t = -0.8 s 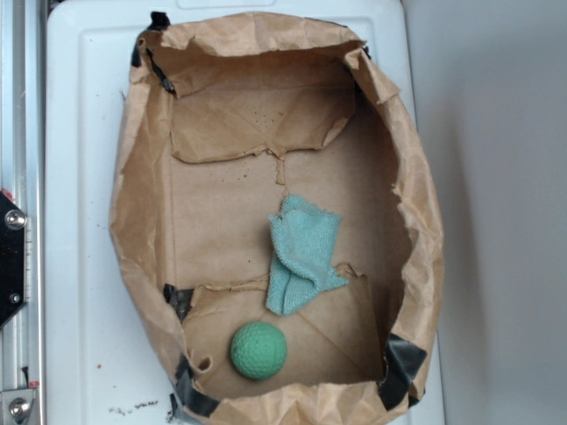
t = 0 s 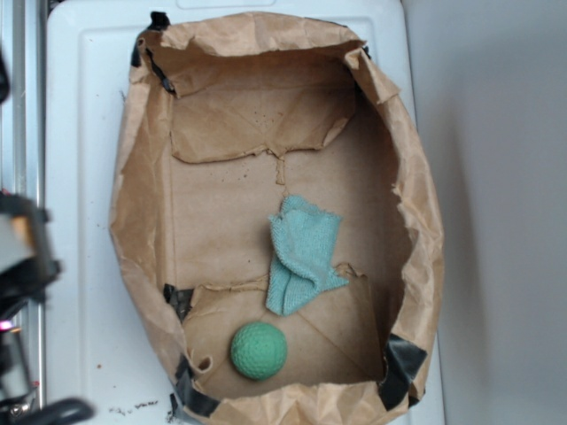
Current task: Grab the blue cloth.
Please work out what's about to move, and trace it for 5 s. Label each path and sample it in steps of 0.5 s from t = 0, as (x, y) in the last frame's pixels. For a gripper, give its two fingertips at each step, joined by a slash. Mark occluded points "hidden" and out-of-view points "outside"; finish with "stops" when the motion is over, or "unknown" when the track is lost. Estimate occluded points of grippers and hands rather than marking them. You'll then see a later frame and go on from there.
black robot gripper: outside outside (248, 199)/(297, 274) (251, 197)/(297, 270) (257, 192)/(297, 262) (261, 197)/(299, 261) (268, 206)/(303, 267) (282, 216)/(306, 264) (284, 226)/(299, 254) (277, 229)/(289, 250) (272, 218)/(283, 241)

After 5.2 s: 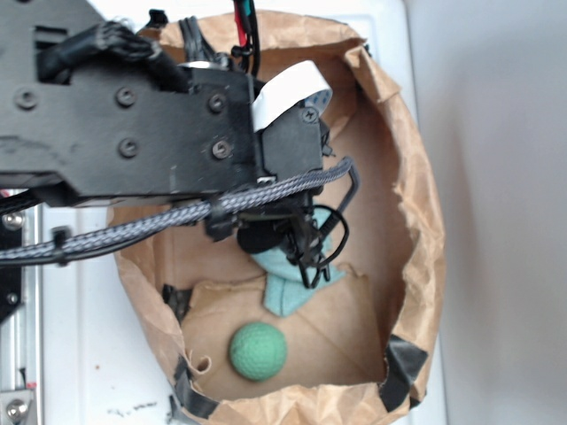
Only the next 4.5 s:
blue cloth: (296, 252) (297, 252) (298, 252) (298, 252) (302, 252) (304, 254) (303, 265) (282, 223) (264, 188) (232, 124)
green dimpled ball: (258, 351) (258, 351) (258, 351) (258, 351) (258, 349) (261, 344) hidden (265, 360) (257, 344) (259, 347)
black robot gripper: (270, 212)/(282, 237) (261, 212)/(289, 254) (252, 212)/(297, 270) (267, 231)/(309, 285) (279, 243)/(317, 292) (285, 249)/(319, 290) (294, 260)/(312, 285) (285, 223)/(299, 249) (268, 186)/(280, 212) (229, 116)/(240, 142)

